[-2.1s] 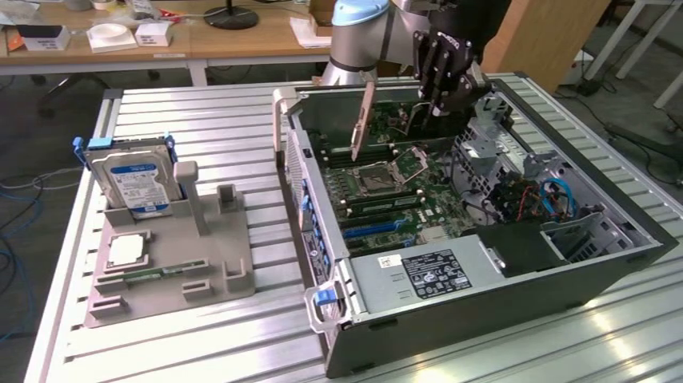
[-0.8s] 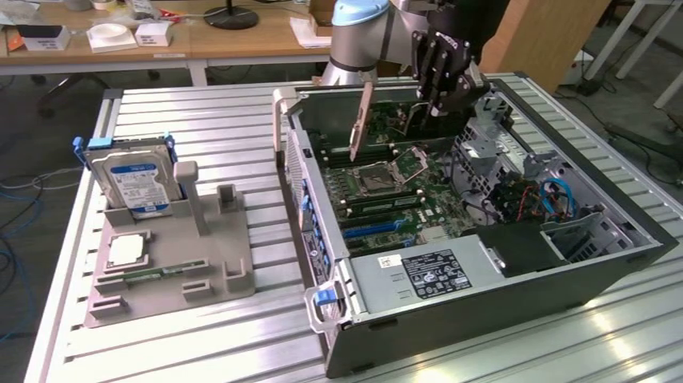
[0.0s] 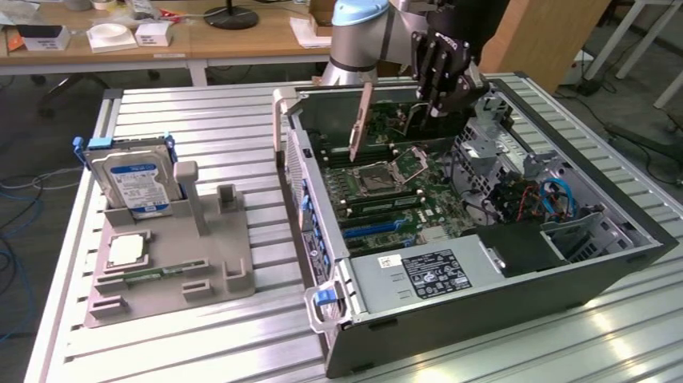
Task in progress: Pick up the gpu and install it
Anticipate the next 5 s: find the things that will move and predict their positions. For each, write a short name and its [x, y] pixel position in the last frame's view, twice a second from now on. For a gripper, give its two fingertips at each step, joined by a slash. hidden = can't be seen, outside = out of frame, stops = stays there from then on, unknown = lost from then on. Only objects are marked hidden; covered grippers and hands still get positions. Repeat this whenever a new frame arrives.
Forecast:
graphics card with metal bracket: [412, 122] [410, 125] [409, 127] [408, 130] [407, 132] [406, 135] [406, 138] [406, 141] [405, 143] stops
gripper: [420, 122]/[426, 130] [419, 125]/[424, 132] [419, 126]/[424, 134] [415, 128]/[421, 136] [416, 130]/[421, 138] [415, 135]/[420, 143] [415, 137]/[420, 145] [414, 139]/[420, 147] [414, 141]/[419, 149] stops

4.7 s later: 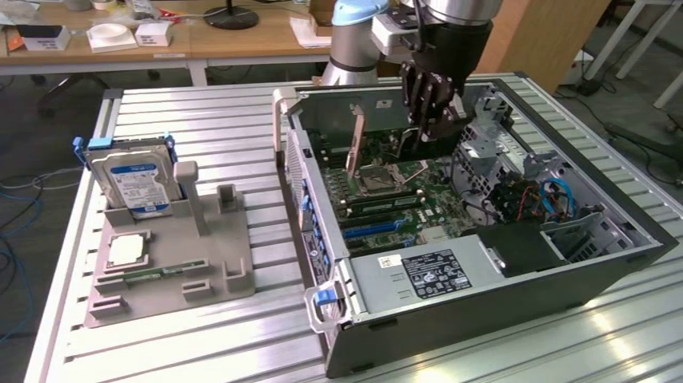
graphics card with metal bracket: [404, 147] [404, 148] [402, 150] [400, 152] [400, 153] [399, 155] [399, 157] [398, 159] [398, 161] stops
gripper: [413, 144]/[419, 152] [413, 146]/[418, 154] [412, 148]/[417, 156] [408, 150]/[413, 158] [407, 151]/[412, 159] [407, 153]/[412, 161] [406, 155]/[411, 163] [406, 156]/[411, 165] [406, 159]/[411, 167] [406, 162]/[411, 170] [406, 165]/[411, 173]

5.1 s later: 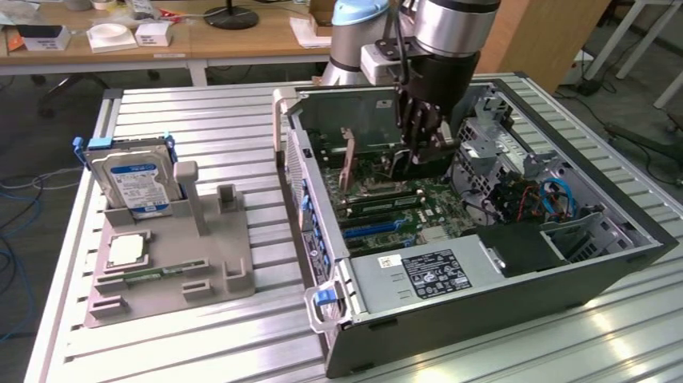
graphics card with metal bracket: [397, 166] [395, 168] [393, 171] [391, 174] [389, 178] [388, 181] [387, 184] [386, 186] [386, 188] [385, 190] [383, 193]
gripper: [406, 165]/[411, 173] [404, 167]/[409, 175] [401, 168]/[405, 177] [399, 171]/[403, 180] [397, 176]/[401, 184] [395, 179]/[400, 187] [395, 181]/[400, 190] [395, 183]/[399, 192] [394, 186]/[398, 195] stops

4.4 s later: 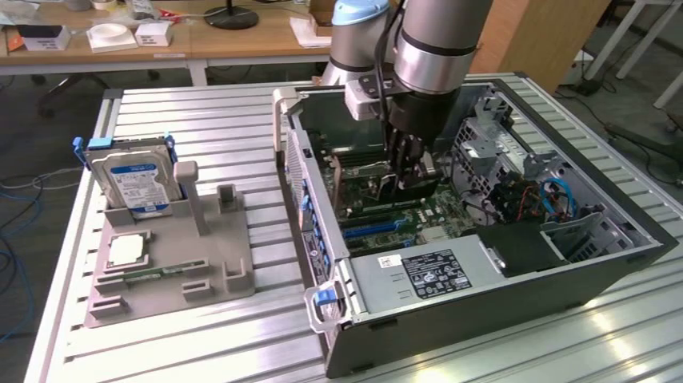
graphics card with metal bracket: [385, 189] [384, 193] [382, 196] [380, 199] [379, 201] [378, 204] [377, 206] stops
gripper: [393, 188]/[398, 197] [392, 190]/[397, 199] [391, 193]/[396, 201] [388, 200]/[392, 208] [386, 202]/[390, 211] [385, 205]/[389, 213] [384, 207]/[388, 215] stops

